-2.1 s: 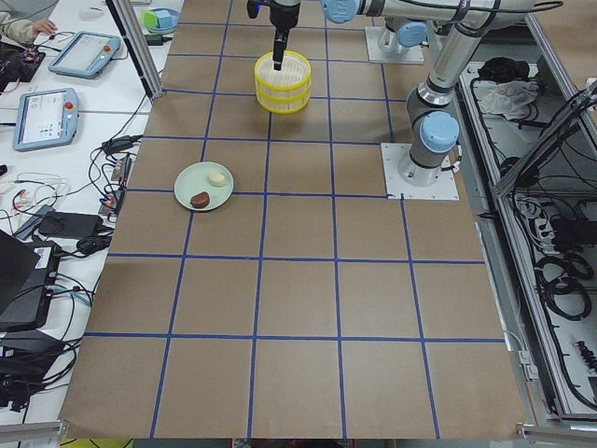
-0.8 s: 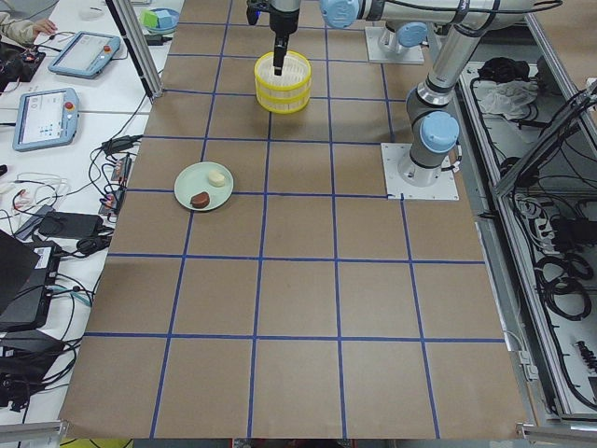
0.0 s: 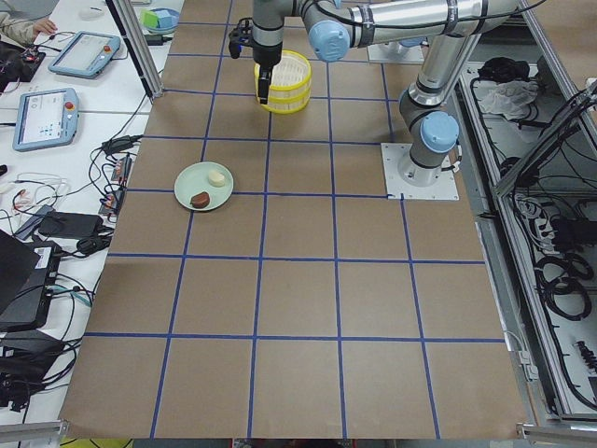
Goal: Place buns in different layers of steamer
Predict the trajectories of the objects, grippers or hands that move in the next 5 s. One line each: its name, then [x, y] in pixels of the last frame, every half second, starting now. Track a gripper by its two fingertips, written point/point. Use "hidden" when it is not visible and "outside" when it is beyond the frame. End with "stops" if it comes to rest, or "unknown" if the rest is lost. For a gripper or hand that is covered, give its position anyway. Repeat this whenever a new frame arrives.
white bun: [216, 177] [216, 177] [216, 177] [216, 177] [216, 177] [216, 177] [215, 168] [219, 142] [241, 103] [262, 77] [279, 77]
yellow slatted steamer layer: [283, 75] [283, 75] [283, 75] [283, 75] [284, 65] [286, 55] [288, 37] [291, 15] [293, 8] [295, 3] [295, 3]
robot's left gripper: [247, 118]/[254, 99] [225, 143]/[234, 124] [205, 166]/[218, 148] [203, 179]/[215, 162] [202, 183]/[214, 167] [210, 183]/[216, 174] [209, 174]/[210, 171] [209, 138]/[209, 136] [226, 95]/[226, 93] [256, 80]/[256, 78] [272, 81]/[272, 77]
robot's right gripper: outside [283, 23]/[284, 10] [280, 50]/[280, 37] [284, 59]/[285, 49] [286, 62]/[286, 57] [287, 52]/[287, 51] [291, 19]/[291, 17] outside stops

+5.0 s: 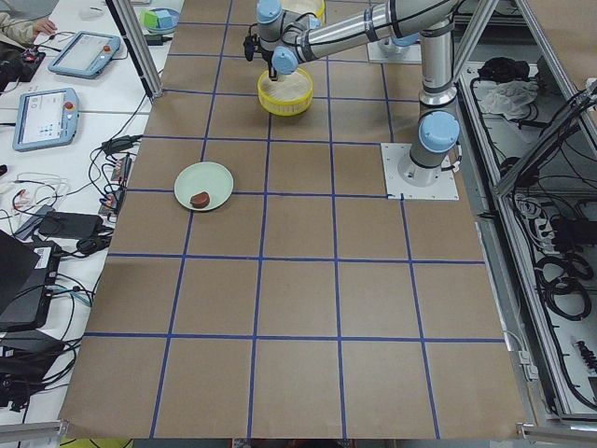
yellow slatted steamer layer: [295, 3] [291, 16] [287, 30] [283, 49] [280, 66] [281, 70] [282, 74] stops
robot's left gripper: [272, 81]/[272, 77] [278, 87]/[278, 73] [267, 94]/[268, 75] [244, 129]/[247, 108] [235, 160]/[243, 141] [212, 180]/[228, 164] [203, 196]/[225, 185] [198, 199]/[221, 190] [196, 201]/[220, 193] [199, 205]/[217, 199] [204, 204]/[210, 202]
robot's right gripper: outside outside [292, 6]/[292, 5] [285, 33]/[285, 32] [283, 51]/[284, 50] [286, 55]/[286, 54] [285, 57]/[286, 56] [288, 60]/[288, 59] [288, 63]/[288, 60] [283, 49]/[284, 37] [287, 0]/outside

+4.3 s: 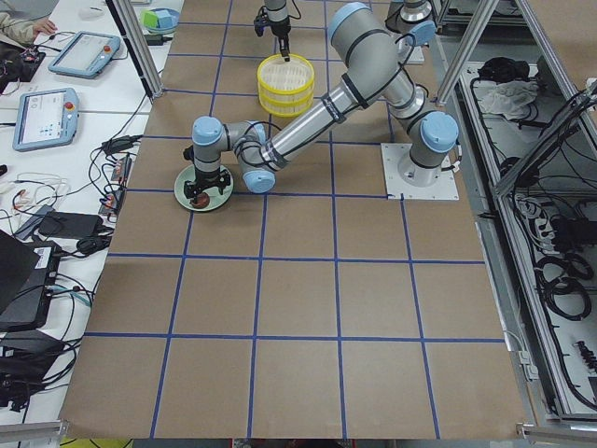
brown bun: [200, 200] [198, 194] [197, 188] [206, 155] [219, 114] [231, 73] [252, 75] [272, 79] [293, 83] [296, 83] [298, 82]
robot's left gripper: [198, 204]/[217, 197] [204, 206]/[212, 203] [200, 196]/[205, 195] [197, 172]/[201, 171] [204, 130]/[207, 128] [229, 79]/[231, 77] [263, 67]/[265, 65] [279, 66]/[282, 61] [277, 69]/[287, 54] [277, 69]/[286, 54] [262, 79]/[267, 62]
robot's right gripper: [286, 58]/[286, 49] [285, 15]/[285, 1] outside stops

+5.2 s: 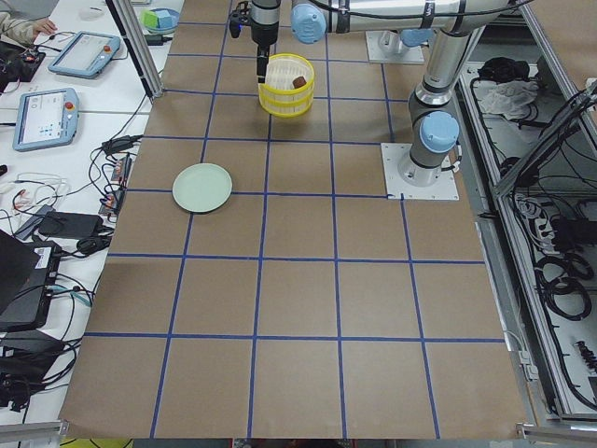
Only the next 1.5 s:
robot's left gripper: [261, 83]/[264, 65] [274, 77]/[274, 58] [280, 74]/[279, 56] [281, 74]/[280, 55]

